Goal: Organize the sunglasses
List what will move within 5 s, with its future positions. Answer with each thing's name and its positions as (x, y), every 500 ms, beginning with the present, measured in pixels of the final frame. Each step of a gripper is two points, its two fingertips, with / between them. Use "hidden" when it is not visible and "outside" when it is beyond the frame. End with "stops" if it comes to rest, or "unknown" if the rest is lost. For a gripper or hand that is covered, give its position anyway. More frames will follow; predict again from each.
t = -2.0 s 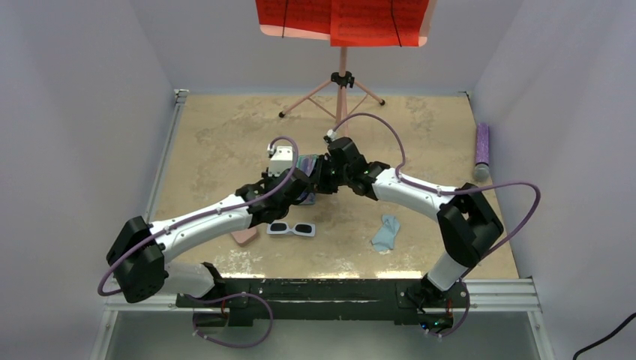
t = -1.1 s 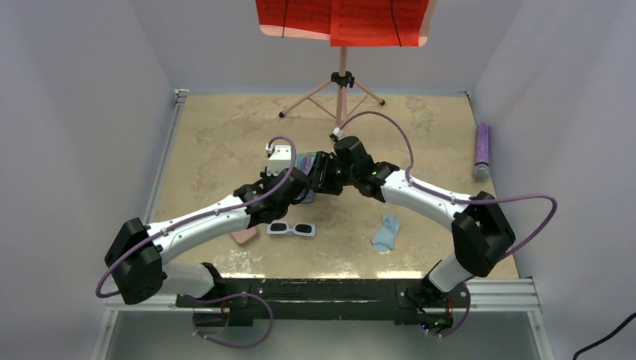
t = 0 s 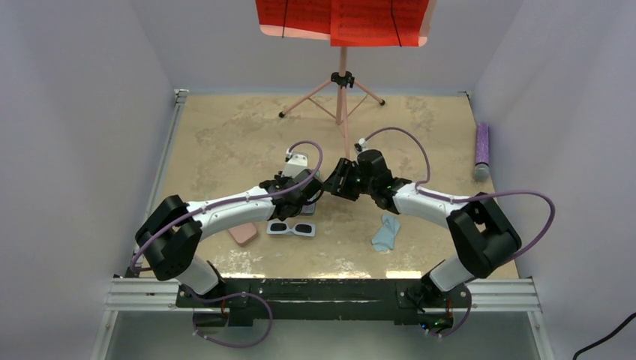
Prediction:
robot's left gripper: (281, 194)/(286, 195) (282, 197)/(287, 198) (286, 198)/(291, 199) (270, 185)/(298, 181) (267, 198)/(291, 189) (293, 187)/(320, 183) (293, 187)/(320, 182) (288, 195)/(315, 191) (237, 180)/(263, 166) (215, 234)/(237, 213) (225, 231)/(246, 211)
robot's right gripper: (321, 187)/(331, 191) (316, 186)/(323, 189) (318, 189)/(321, 191) (318, 190)/(321, 191) (319, 190)/(321, 191) (321, 189)/(323, 189) (321, 188)/(330, 192) (326, 187)/(340, 192) (330, 194)/(346, 189) (303, 215)/(321, 200) (305, 217)/(324, 203)

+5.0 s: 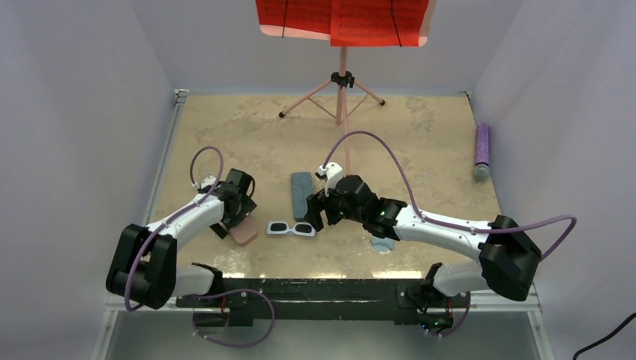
pink glasses case: (237, 223) (239, 218) (266, 193) (284, 195) (271, 188) (273, 184) (285, 179) (286, 186) (286, 194) (287, 202) (287, 203)
robot's left gripper: (226, 231)/(246, 211) (230, 224)/(247, 210) (269, 194)/(284, 189) (285, 194)/(294, 197) (265, 195)/(281, 186) (266, 193)/(283, 181) (265, 190)/(284, 181) (276, 179)/(284, 177) (278, 181)/(282, 178) (279, 192)/(284, 189) (278, 194)/(283, 190)
robot's right gripper: (305, 217)/(324, 203) (305, 216)/(324, 203) (311, 212)/(327, 199) (311, 222)/(320, 206) (280, 207)/(293, 195) (275, 211)/(282, 208) (297, 197)/(301, 197) (302, 216)/(301, 216) (303, 209)/(313, 201) (281, 207)/(297, 190) (279, 216)/(294, 201)

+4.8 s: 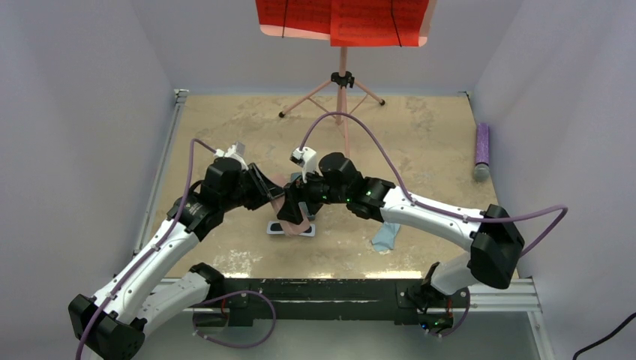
pink glasses case: (287, 203) (287, 203) (295, 197) (300, 193) (299, 194) (300, 194) (301, 195) (302, 196) (303, 198) (304, 200) (305, 205)
robot's left gripper: (278, 194)/(283, 190) (273, 195)/(287, 187) (273, 191)/(290, 189) (299, 191)/(303, 199) (301, 195)/(302, 208) (306, 197)/(306, 207) (304, 204)/(304, 205) (302, 201)/(300, 218) (305, 189)/(305, 199) (307, 184)/(305, 191) (309, 193)/(305, 203)
robot's right gripper: (279, 215)/(295, 199) (280, 212)/(293, 201) (296, 197)/(307, 193) (301, 199)/(303, 193) (303, 198)/(304, 193) (303, 198)/(304, 192) (306, 201)/(305, 194) (304, 201)/(305, 195) (306, 197)/(309, 192) (308, 196)/(310, 190) (309, 211)/(311, 200)

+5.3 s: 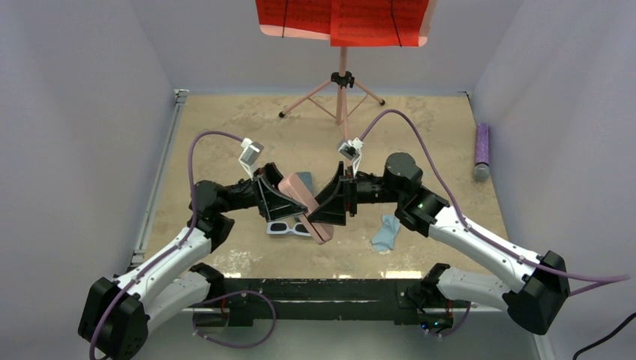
pink glasses case: (306, 208) (307, 209) (306, 209) (306, 209) (308, 210) (307, 208) (307, 206) (310, 213) (315, 206) (318, 205) (322, 220)
robot's left gripper: (310, 196)/(306, 207) (312, 196)/(308, 207) (311, 197)/(308, 209) (311, 197)/(308, 209) (311, 197)/(309, 211) (309, 197)/(305, 214) (312, 196)/(308, 208) (308, 209)/(305, 225) (303, 208)/(308, 215) (301, 206)/(304, 207) (285, 212)/(300, 217)
robot's right gripper: (309, 216)/(311, 203) (306, 222)/(307, 207) (306, 223)/(308, 208) (307, 223)/(308, 208) (307, 223)/(308, 209) (307, 219)/(308, 206) (307, 218)/(308, 206) (313, 224)/(313, 211) (316, 214)/(318, 201) (318, 210)/(322, 198) (323, 226)/(327, 212)

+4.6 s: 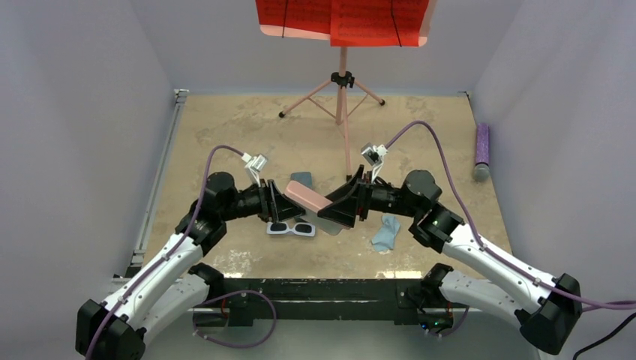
pink glasses case: (318, 207) (323, 225) (322, 227) (293, 210) (263, 193) (248, 188) stops
robot's left gripper: (295, 207)/(303, 209) (284, 211)/(299, 217) (296, 211)/(299, 213) (288, 203)/(289, 203) (245, 195)/(245, 195) (229, 206)/(230, 205) (228, 216)/(233, 208) (224, 224)/(237, 201) (221, 217)/(237, 196) stops
robot's right gripper: (318, 213)/(322, 201) (325, 230)/(328, 217) (324, 227)/(327, 218) (325, 202)/(336, 196) (346, 180)/(368, 178) (345, 183)/(367, 182) (352, 183)/(375, 187) (359, 192)/(384, 199) (372, 239)/(394, 248) (377, 247)/(387, 251) (376, 247)/(382, 251)

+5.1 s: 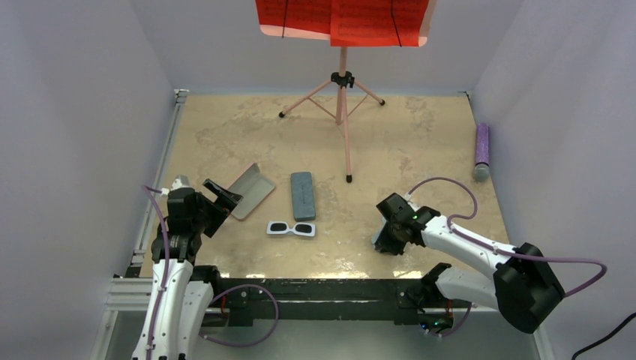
light blue cleaning cloth: (386, 233) (386, 232) (375, 228) (336, 217) (353, 231) (357, 235) stops
robot's left gripper: (224, 218)/(240, 197) (222, 217)/(239, 196) (236, 209)/(251, 192) (246, 204)/(260, 190) (278, 217)/(297, 208) (326, 226)/(344, 226) (335, 238)/(345, 238) (337, 245)/(343, 245) (341, 246)/(342, 246) (344, 241)/(344, 241) (342, 237)/(342, 237)
robot's right gripper: (377, 248)/(381, 250) (380, 248)/(380, 248) (371, 227)/(371, 227) (350, 209)/(350, 209) (381, 244)/(381, 244) (379, 242)/(379, 242) (376, 244)/(376, 244) stops

